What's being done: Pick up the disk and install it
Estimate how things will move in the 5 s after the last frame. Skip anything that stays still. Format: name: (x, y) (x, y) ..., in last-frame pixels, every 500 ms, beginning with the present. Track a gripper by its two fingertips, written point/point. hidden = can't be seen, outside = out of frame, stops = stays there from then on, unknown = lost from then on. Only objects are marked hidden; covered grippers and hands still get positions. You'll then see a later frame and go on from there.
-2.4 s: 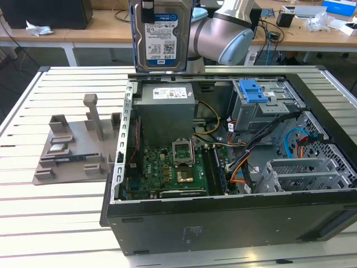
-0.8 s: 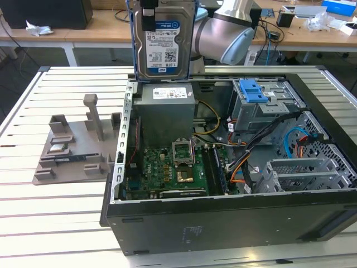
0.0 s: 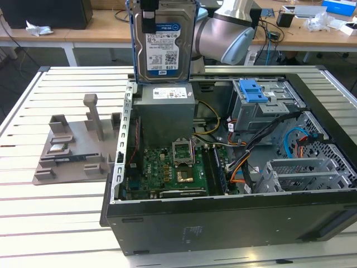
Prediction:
hard disk in blue caddy: (164, 41) (164, 44) (164, 46) (165, 48) (165, 51) (166, 55) (167, 59) (167, 63) (170, 67) (176, 70) (192, 71)
gripper: (148, 26)/(149, 32) (148, 28)/(149, 35) (149, 30)/(149, 37) (149, 33)/(150, 40) (149, 35)/(150, 43) (149, 39)/(150, 47) (149, 43)/(150, 51) (150, 47)/(151, 56) (150, 51)/(151, 60) (158, 54)/(159, 63) (174, 55)/(177, 64)

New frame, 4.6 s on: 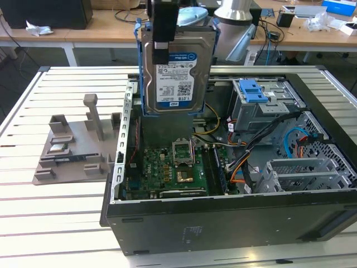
hard disk in blue caddy: (177, 70) (196, 71) (203, 73) (208, 76) (212, 80) (215, 84) (220, 92) (224, 98) (228, 103) (234, 105) (241, 107)
gripper: (160, 54)/(162, 63) (177, 55)/(180, 64) (185, 56)/(188, 65) (191, 58)/(195, 68) (194, 63)/(198, 73) (196, 67)/(200, 78) (200, 73)/(204, 84) (204, 80)/(208, 92) (206, 84)/(211, 97) (210, 93)/(215, 108) (211, 93)/(216, 107)

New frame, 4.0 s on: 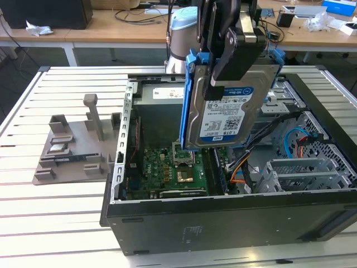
hard disk in blue caddy: (228, 103) (234, 105) (241, 107) (247, 110) (254, 112) (264, 112) (274, 113) (287, 118) (298, 119) (306, 120) (310, 120)
gripper: (206, 84)/(211, 97) (210, 93)/(215, 108) (211, 93)/(216, 107) (221, 94)/(226, 109) (231, 94)/(237, 109) (243, 94)/(250, 109) (255, 94)/(262, 109) (265, 99)/(273, 115) (277, 102)/(286, 118) (290, 102)/(299, 118) (298, 102)/(308, 117)

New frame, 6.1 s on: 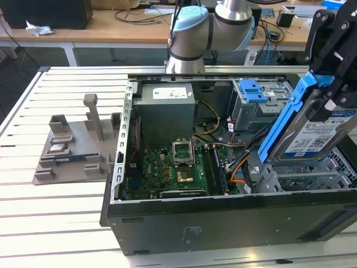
hard disk in blue caddy: (320, 121) (324, 122) (327, 122) (330, 123) (331, 124) (332, 124) (333, 125) (334, 126) (334, 128) (334, 129) (333, 131)
gripper: (304, 103)/(314, 118) (309, 105)/(319, 119) (312, 105)/(322, 120) (315, 106)/(325, 120) (318, 108)/(328, 122) (320, 109)/(330, 123) (320, 108)/(330, 123) (321, 109)/(330, 123) (321, 109)/(331, 123) (321, 112)/(331, 126) (319, 113)/(329, 127)

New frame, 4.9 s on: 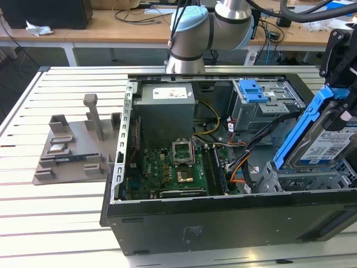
hard disk in blue caddy: (334, 131) (331, 133) (329, 135) (326, 138) (323, 142) (321, 145) (320, 147) (305, 166) (293, 180) stops
gripper: (320, 113)/(330, 127) (317, 114)/(327, 128) (314, 118)/(324, 132) (312, 121)/(321, 135) (309, 126)/(318, 139) (307, 129)/(316, 142) (307, 130)/(315, 143) (306, 128)/(317, 145) (307, 130)/(315, 143) (310, 136)/(311, 137) (311, 136)/(311, 137)

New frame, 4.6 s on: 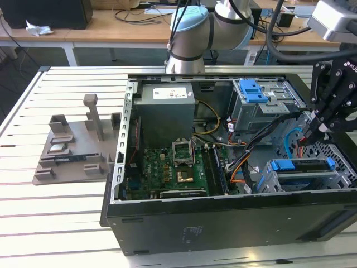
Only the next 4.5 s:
gripper: (311, 136)/(311, 137) (311, 136)/(311, 137) (316, 135)/(316, 135) (324, 137)/(324, 137) (327, 140)/(327, 141) (333, 141)/(333, 141) (334, 141)/(334, 141) (334, 141)/(334, 141) (334, 141)/(334, 141) (332, 138)/(336, 145)

